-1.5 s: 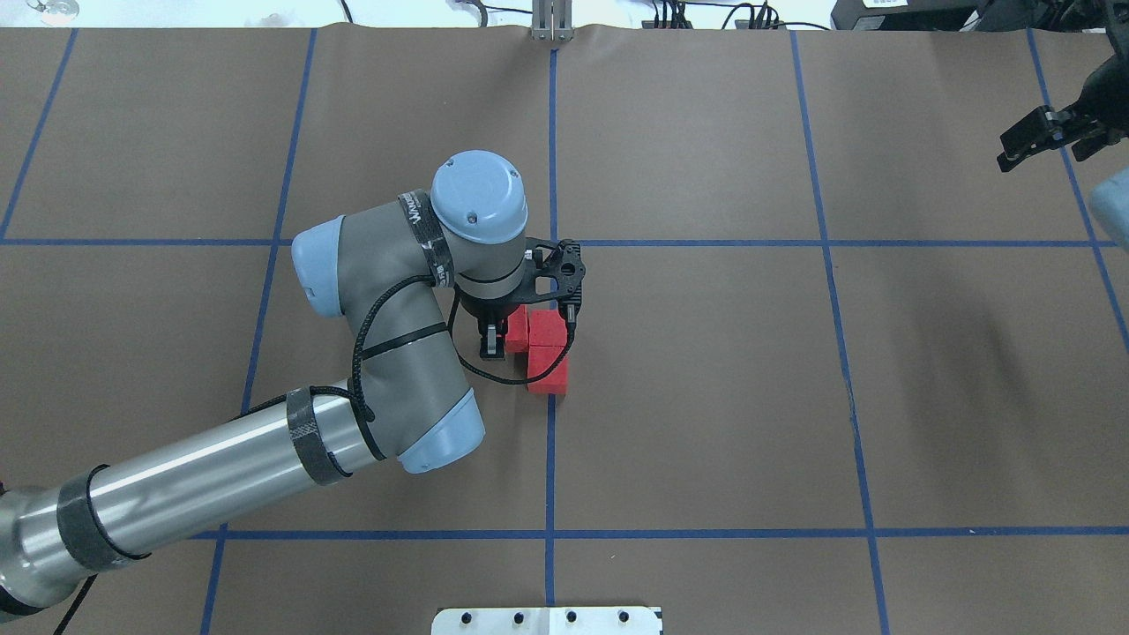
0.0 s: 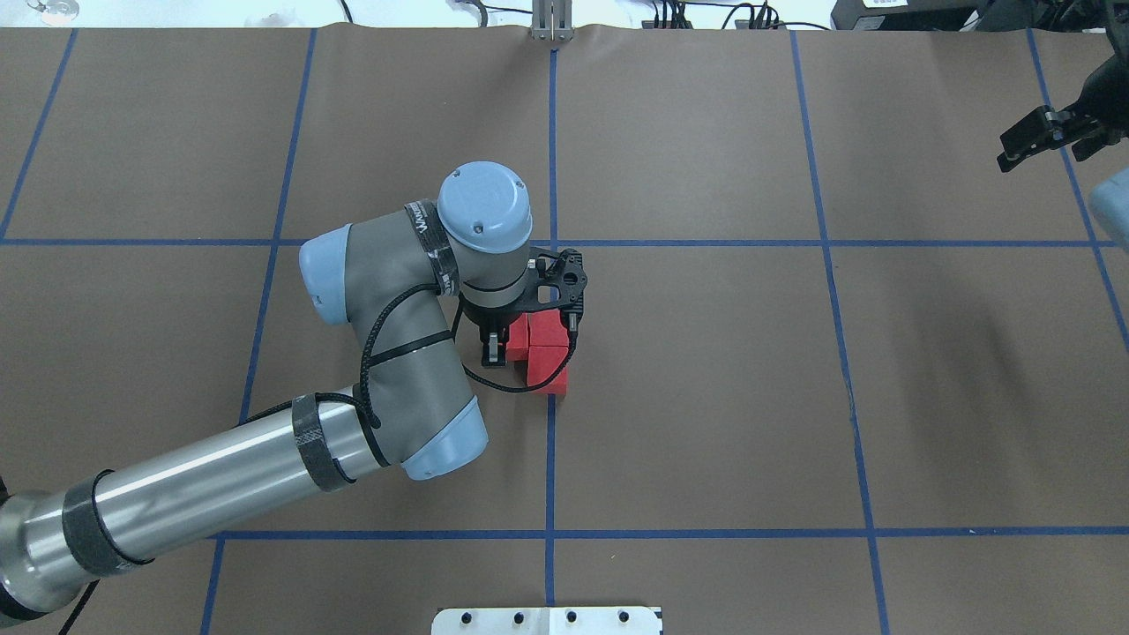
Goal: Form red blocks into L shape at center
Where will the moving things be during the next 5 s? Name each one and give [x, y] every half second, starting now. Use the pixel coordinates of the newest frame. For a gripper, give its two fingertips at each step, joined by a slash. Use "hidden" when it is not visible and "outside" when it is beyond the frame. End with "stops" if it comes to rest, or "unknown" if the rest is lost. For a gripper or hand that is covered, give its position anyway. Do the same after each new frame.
robot's left gripper: [499, 321]/[498, 357] [499, 321]/[498, 356] [500, 320]/[498, 356] [500, 319]/[499, 355] [503, 317]/[502, 352] [504, 312]/[502, 354] [504, 299]/[501, 360] [509, 289]/[506, 351] [498, 260]/[497, 323] [378, 187]/[386, 249] [175, 164]/[210, 218]
robot's right gripper: [1004, 165]/[1073, 155] [1004, 165]/[1073, 155] [1004, 166]/[1073, 155] [1004, 166]/[1074, 155] [1004, 166]/[1073, 155] [1003, 165]/[1073, 155] [1003, 165]/[1073, 155] [1004, 166]/[1073, 155] [1004, 166]/[1074, 156] [1057, 168]/[1127, 157] outside

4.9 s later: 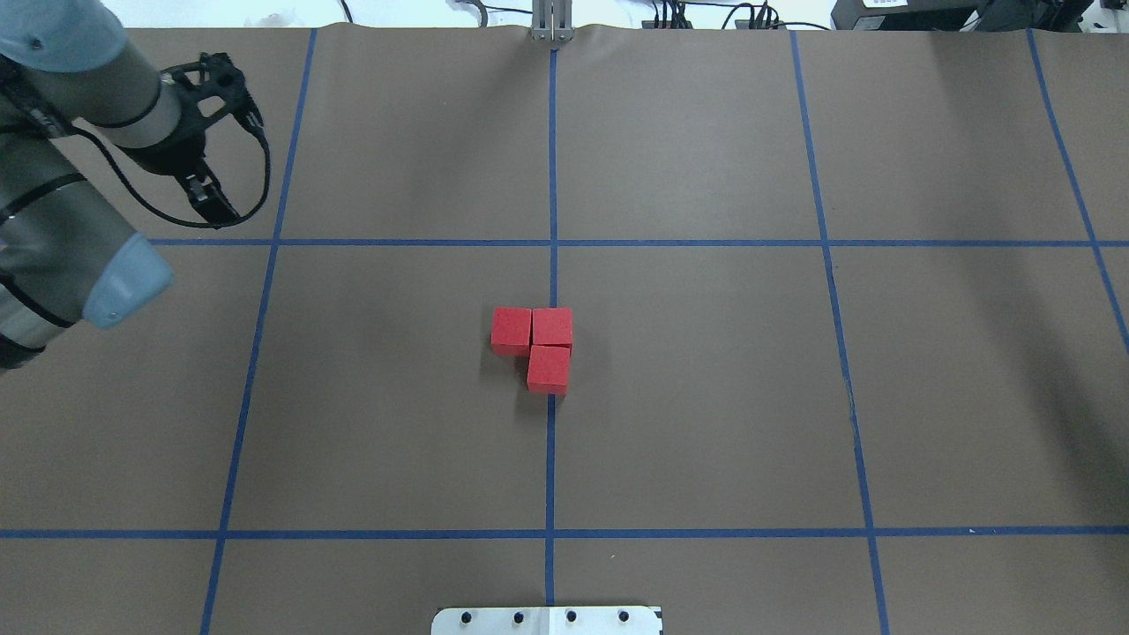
robot's left gripper: [201, 164]/[232, 220] outside/[12, 212] outside outside stops

